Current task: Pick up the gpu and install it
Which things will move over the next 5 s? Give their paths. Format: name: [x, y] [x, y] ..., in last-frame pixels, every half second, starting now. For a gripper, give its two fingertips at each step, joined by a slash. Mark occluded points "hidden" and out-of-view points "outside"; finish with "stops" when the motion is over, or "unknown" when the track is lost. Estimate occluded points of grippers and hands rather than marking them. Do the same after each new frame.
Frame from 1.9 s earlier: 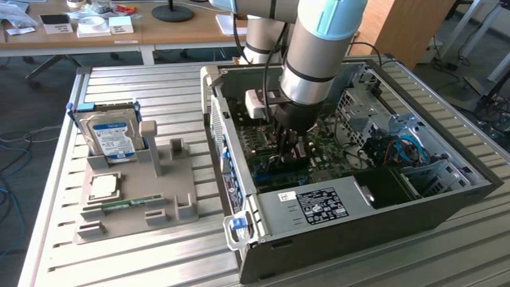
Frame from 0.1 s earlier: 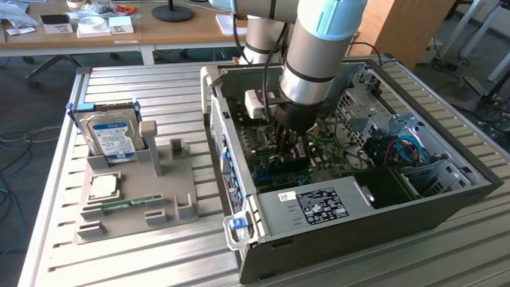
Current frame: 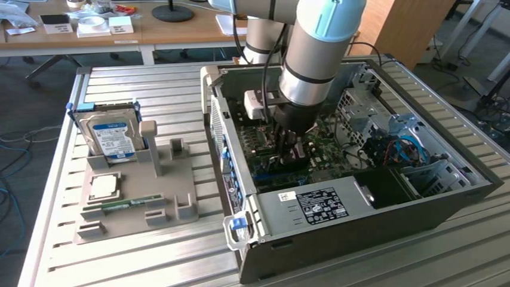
gripper: [277, 158]/[279, 164] [276, 154]/[281, 168] [276, 154]/[281, 168] [277, 149]/[282, 164] [278, 144]/[284, 158] [279, 140]/[285, 154] [280, 135]/[286, 149] [281, 131]/[287, 146] stops

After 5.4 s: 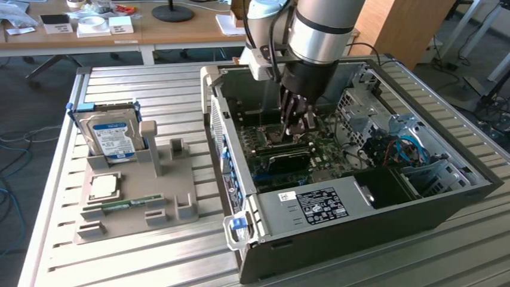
gripper: [283, 136]/[285, 141] [284, 138]/[284, 138] [284, 138]/[284, 138] [284, 138]/[284, 138] [284, 138]/[284, 139] [283, 141]/[284, 142] [284, 142]/[284, 142] [284, 143]/[284, 143] [284, 145]/[284, 146] stops

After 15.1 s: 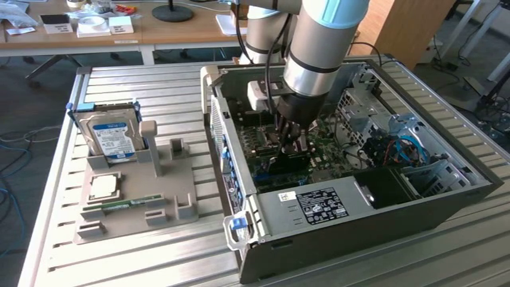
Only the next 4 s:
gripper: [281, 155]/[281, 155] [280, 155]/[280, 156] [280, 155]/[280, 156] [281, 154]/[281, 154] [282, 150]/[282, 150] [283, 145]/[283, 146] [284, 140]/[284, 141] [286, 135]/[286, 135] [286, 132]/[287, 132]

